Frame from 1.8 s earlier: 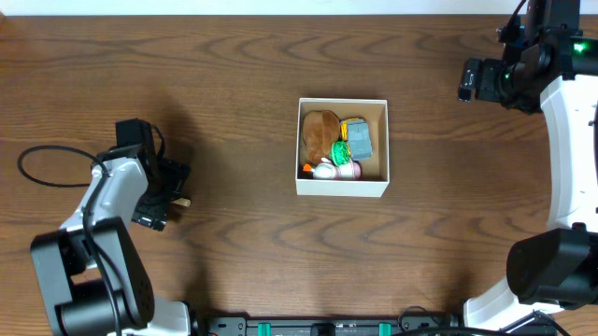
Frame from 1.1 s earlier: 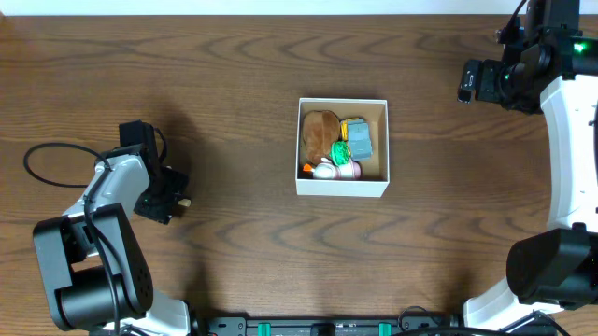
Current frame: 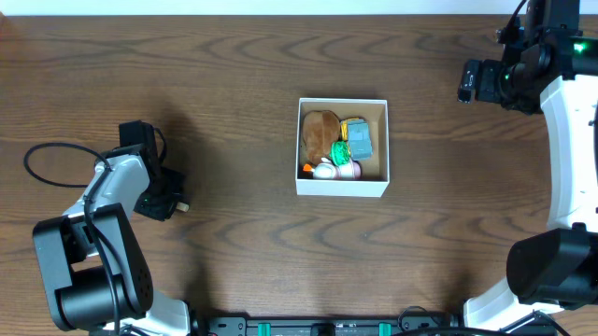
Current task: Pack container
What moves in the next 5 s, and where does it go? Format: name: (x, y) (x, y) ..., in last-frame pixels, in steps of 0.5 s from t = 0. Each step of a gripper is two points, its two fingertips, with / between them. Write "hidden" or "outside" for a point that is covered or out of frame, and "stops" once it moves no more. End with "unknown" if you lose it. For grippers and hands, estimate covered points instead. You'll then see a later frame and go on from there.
small white stick-shaped toy: (170, 202) (174, 151) (290, 88) (319, 123) (304, 155) stops
robot's left gripper: (172, 206)/(174, 203) (180, 141)/(183, 139) (287, 111)/(291, 112) (309, 133)/(314, 135) (298, 133)/(322, 142) (289, 128)/(323, 140) (203, 96)/(248, 89) (160, 99)/(205, 85) (152, 138)/(200, 126) (149, 188)/(199, 178) (150, 194)/(200, 184)
robot's right gripper: (460, 89)/(509, 98) (460, 89)/(509, 98) (460, 89)/(509, 98) (460, 89)/(509, 98) (460, 89)/(509, 98) (461, 88)/(511, 97) (443, 51)/(497, 52) (432, 53)/(479, 60) (445, 71)/(497, 81) (456, 151)/(507, 167) (455, 162)/(505, 178)

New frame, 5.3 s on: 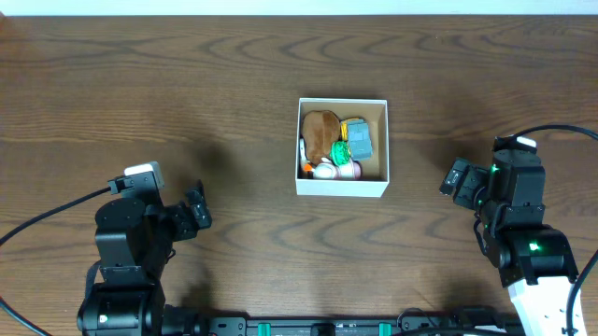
robot's left gripper: (150, 194)/(200, 184) (150, 194)/(200, 184) (150, 194)/(200, 184) (150, 194)/(200, 184) (150, 194)/(200, 184) (150, 194)/(200, 184) (150, 194)/(200, 184) (150, 189)/(200, 179) (161, 188)/(208, 184) (151, 189)/(204, 189) (156, 192)/(206, 192)
robot's right gripper: (455, 162)/(505, 178) (447, 166)/(497, 177) (442, 181)/(490, 187) (440, 184)/(490, 187) stops

